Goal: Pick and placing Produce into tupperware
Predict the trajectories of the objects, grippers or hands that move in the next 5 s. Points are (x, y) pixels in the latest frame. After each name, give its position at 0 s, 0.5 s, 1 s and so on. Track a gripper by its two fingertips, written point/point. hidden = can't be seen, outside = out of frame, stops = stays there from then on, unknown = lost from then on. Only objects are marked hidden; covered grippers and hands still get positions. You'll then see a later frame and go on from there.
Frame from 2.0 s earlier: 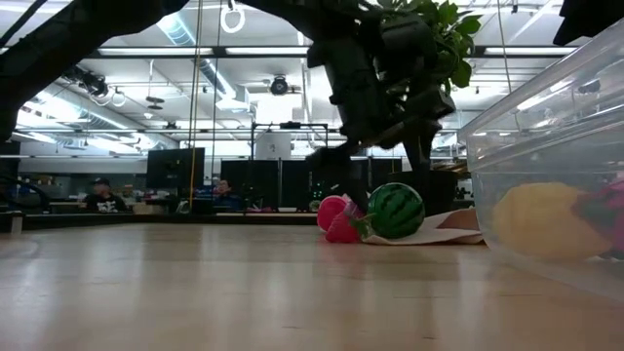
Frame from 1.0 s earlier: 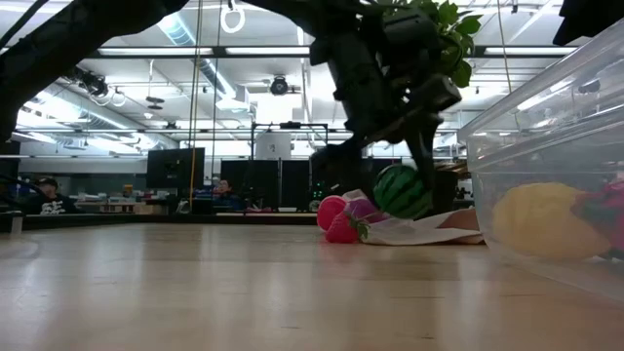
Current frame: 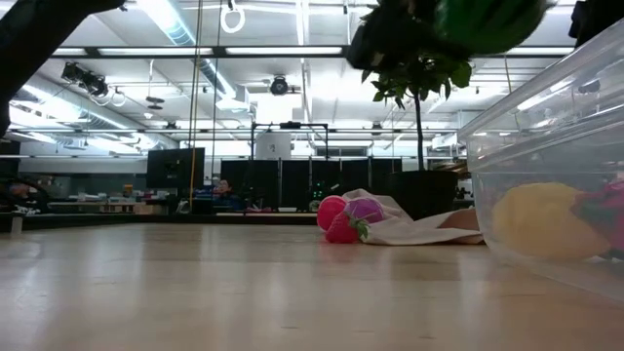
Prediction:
green toy watermelon: (489, 9) hidden hidden hidden hidden hidden (617, 205) stops
robot's left gripper: (463, 55)/outside outside outside outside outside outside outside (230, 42)/(264, 32) (248, 44)/(261, 6) (275, 33)/(282, 5) (263, 12)/outside
robot's right gripper: (593, 32)/(582, 56) (617, 30)/(604, 56) outside outside outside outside outside outside/(606, 14) outside/(567, 14) (495, 67)/(490, 90) (393, 137)/(394, 155)

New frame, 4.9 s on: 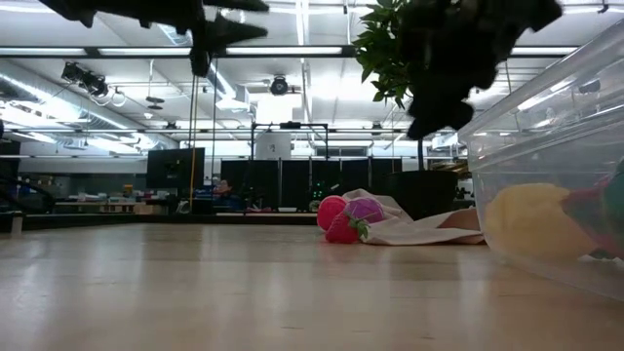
red toy strawberry: (345, 228) (345, 228) (345, 228) (345, 228) (345, 228) (345, 228) (345, 225) (340, 196) (333, 157) hidden hidden
robot's left gripper: (269, 31)/(271, 9) (247, 2)/outside outside outside outside outside (247, 2)/outside stops
robot's right gripper: (412, 121)/(411, 140) (369, 192)/(373, 203) (370, 211)/(375, 220) (372, 216)/(378, 226) (370, 215)/(375, 225) (364, 224)/(372, 233) (364, 224)/(369, 230) (368, 219)/(368, 219) (354, 91)/(354, 91) outside outside

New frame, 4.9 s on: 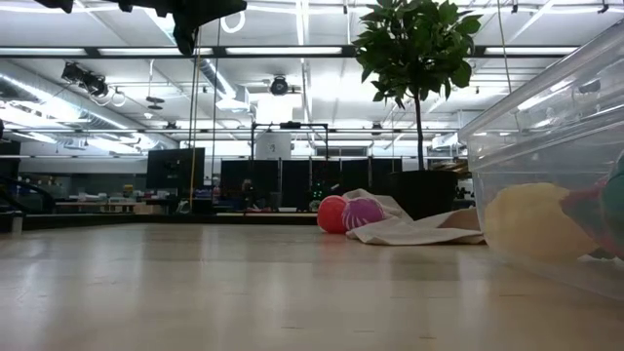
robot's right gripper: outside outside outside outside (453, 111)/(463, 127) (349, 153)/(363, 165) (364, 203)/(375, 185) (355, 204)/(369, 191) (349, 204)/(366, 196) (348, 205)/(367, 196) (346, 197)/(358, 188)

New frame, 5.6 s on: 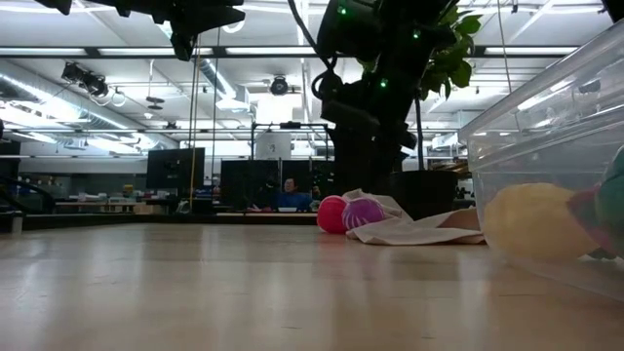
purple striped toy onion: (363, 215) (363, 215) (363, 215) (362, 216) (363, 216) (361, 210) (355, 193) (351, 181) (356, 183) (364, 174) (392, 106)
round pink-red toy fruit: (334, 214) (334, 214) (334, 214) (334, 214) (333, 214) (329, 214) (324, 214) stops
beige cloth: (413, 222) (413, 222) (413, 222) (413, 223) (413, 225) (411, 224) (405, 220) stops
robot's left gripper: (245, 14)/(244, 1) (245, 14)/(244, 1) (245, 15)/(244, 2) (245, 17)/(244, 4) (244, 20)/(244, 7) (244, 21)/(244, 8) (244, 21)/(244, 8) (244, 21)/(244, 8) (244, 21)/(244, 8) (244, 21)/(244, 9) (244, 27)/(243, 14)
robot's right gripper: (338, 194)/(366, 191) (337, 194)/(365, 191) (348, 210)/(375, 203) (340, 223)/(369, 215) (346, 230)/(371, 222) (352, 228)/(369, 222) (334, 199)/(353, 196) (336, 193)/(355, 192) (339, 195)/(361, 194) (346, 188)/(365, 189) (370, 115)/(386, 131)

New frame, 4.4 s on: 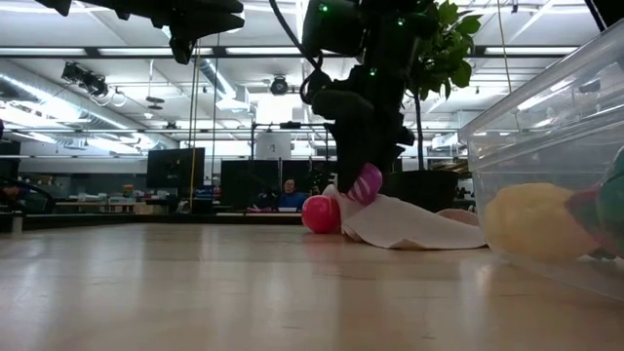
purple striped toy onion: (361, 183) (382, 125) (444, 39) (535, 15) (563, 88) (591, 161) stops
robot's left gripper: (244, 21)/(244, 8) (244, 26)/(243, 14) (244, 27)/(243, 15) (243, 27)/(243, 15) (244, 27)/(243, 15) (243, 27)/(243, 15) (243, 27)/(243, 15) (242, 33)/(242, 21) (242, 34)/(242, 22) (239, 42)/(240, 30) (234, 54)/(235, 43)
robot's right gripper: (344, 192)/(364, 193) (363, 136)/(379, 147) (430, 30)/(436, 73) outside/(558, 38) outside/(608, 96) outside/(608, 101) outside outside (509, 6)/(500, 86) (341, 38)/(341, 82) (326, 175)/(324, 173)

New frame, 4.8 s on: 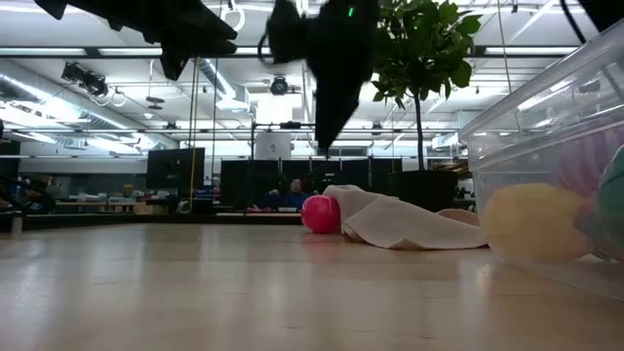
round pink-red toy fruit: (321, 214) (320, 214) (320, 214) (320, 214) (317, 214) (317, 214) (316, 213) (313, 210) (309, 181) (313, 121) (316, 87)
robot's left gripper: (238, 46)/(238, 35) (232, 53)/(232, 42) (230, 50)/(230, 38) (226, 44)/(226, 31) stops
robot's right gripper: (324, 139)/(326, 148) (310, 167)/(313, 161) (304, 174)/(311, 165) (321, 206)/(325, 193) (313, 205)/(318, 190) (309, 215)/(316, 202) (310, 232)/(317, 216) (310, 229)/(315, 217) (305, 200)/(311, 190) (300, 110)/(307, 114) (354, 69)/(353, 97)

